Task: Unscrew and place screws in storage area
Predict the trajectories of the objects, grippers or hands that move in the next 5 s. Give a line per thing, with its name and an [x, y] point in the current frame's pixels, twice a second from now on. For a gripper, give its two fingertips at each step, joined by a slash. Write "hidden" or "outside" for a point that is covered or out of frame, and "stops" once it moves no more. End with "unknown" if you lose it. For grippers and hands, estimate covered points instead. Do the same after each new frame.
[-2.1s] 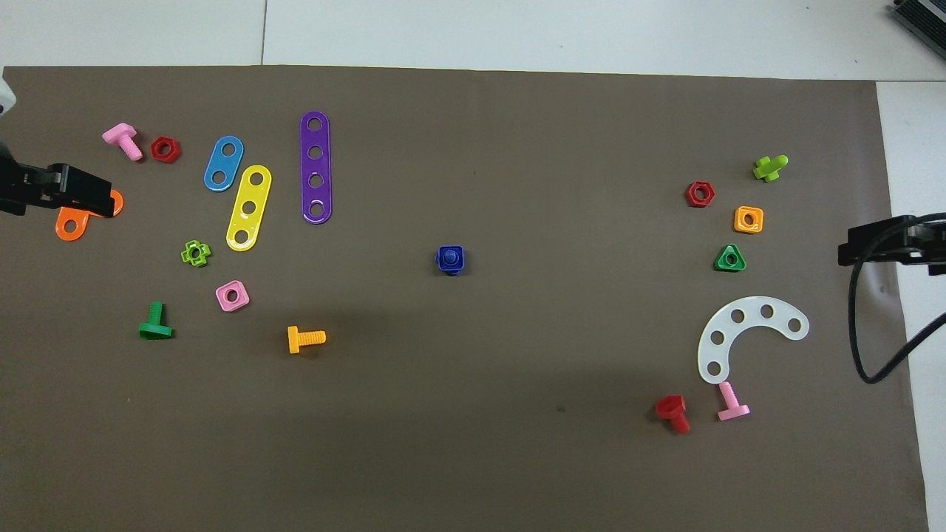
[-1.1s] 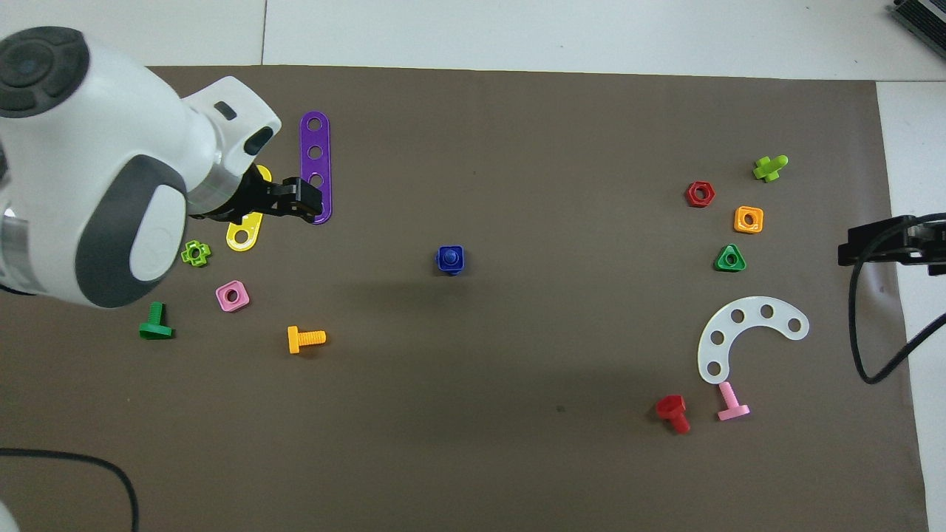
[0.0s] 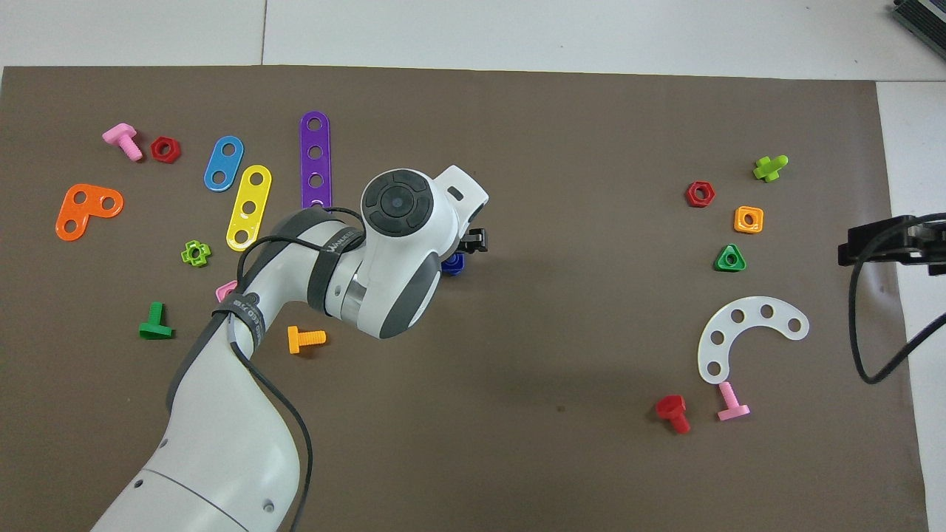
blue square nut: [451, 259] [451, 259] [451, 259] hidden hidden hidden hidden [349, 220] [330, 242] [311, 267] [313, 270]
robot's left gripper: [469, 244]/[421, 247] [471, 253]/[430, 254] [469, 255]/[431, 256] [470, 260]/[435, 260] [465, 261]/[439, 260] [465, 260]/[440, 259] [470, 252]/[444, 252] [414, 225]/[387, 227] [334, 243]/[308, 242] [326, 270]/[293, 266] [314, 246]/[261, 244]

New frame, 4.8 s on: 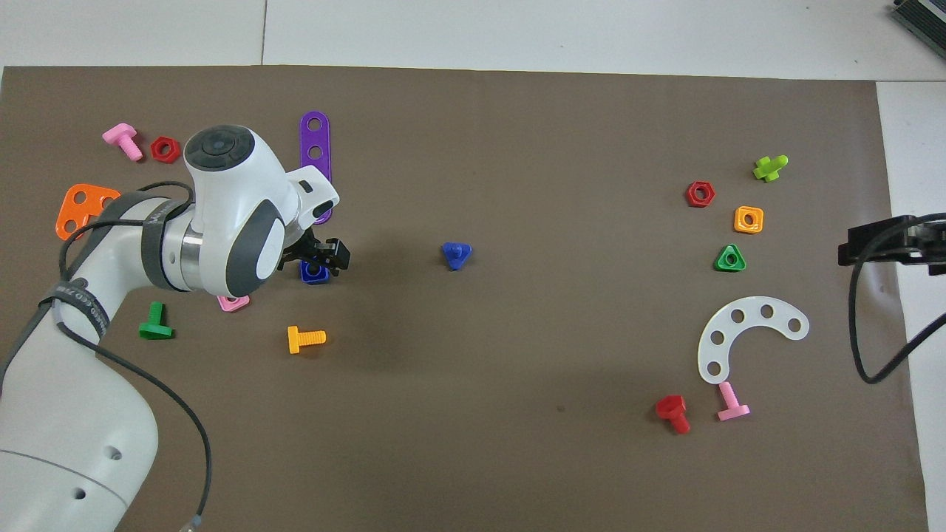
blue triangular-head screw: [457, 256] [457, 256] [457, 256] hidden hidden hidden hidden hidden hidden [664, 226] [673, 243]
robot's left gripper: [333, 266]/[282, 262] [237, 220]/[181, 220] [111, 209]/[43, 211] [80, 202]/[0, 198] [80, 198]/outside [84, 201]/[3, 197] [71, 202]/outside stops
robot's right gripper: [932, 264]/[847, 255] [932, 264]/[847, 255] [884, 257]/[802, 254] [624, 219]/[556, 213] [475, 239]/[421, 238] [481, 247]/[442, 249] [474, 255]/[447, 257] [466, 257]/[455, 257] [509, 225]/[499, 224] [682, 227]/[672, 227] [698, 254]/[688, 254]

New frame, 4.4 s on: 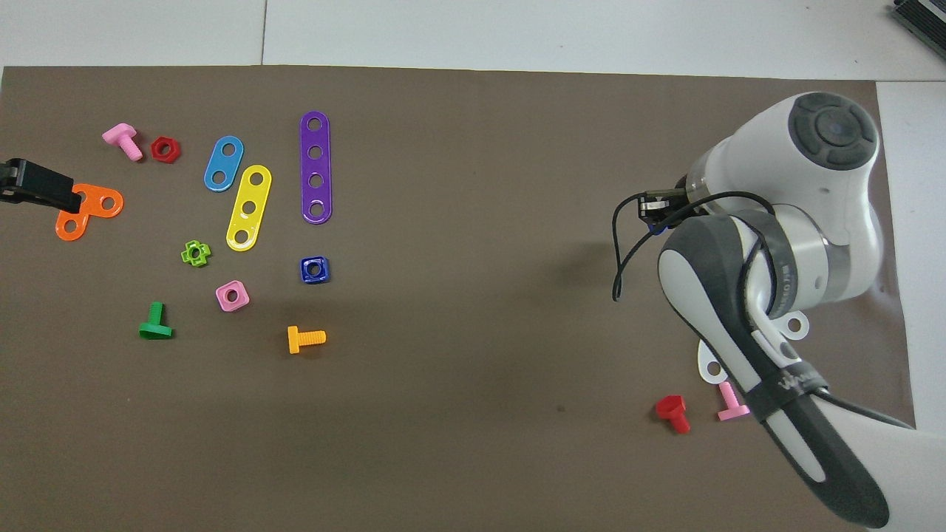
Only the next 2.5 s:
blue triangular-head screw: [662, 223] [672, 241] [681, 258] stops
robot's right gripper: [667, 220]/[656, 220] [700, 252]/[690, 252] [709, 254]/[680, 254] [801, 222]/[738, 218] outside/[862, 243] [936, 265]/[852, 258]

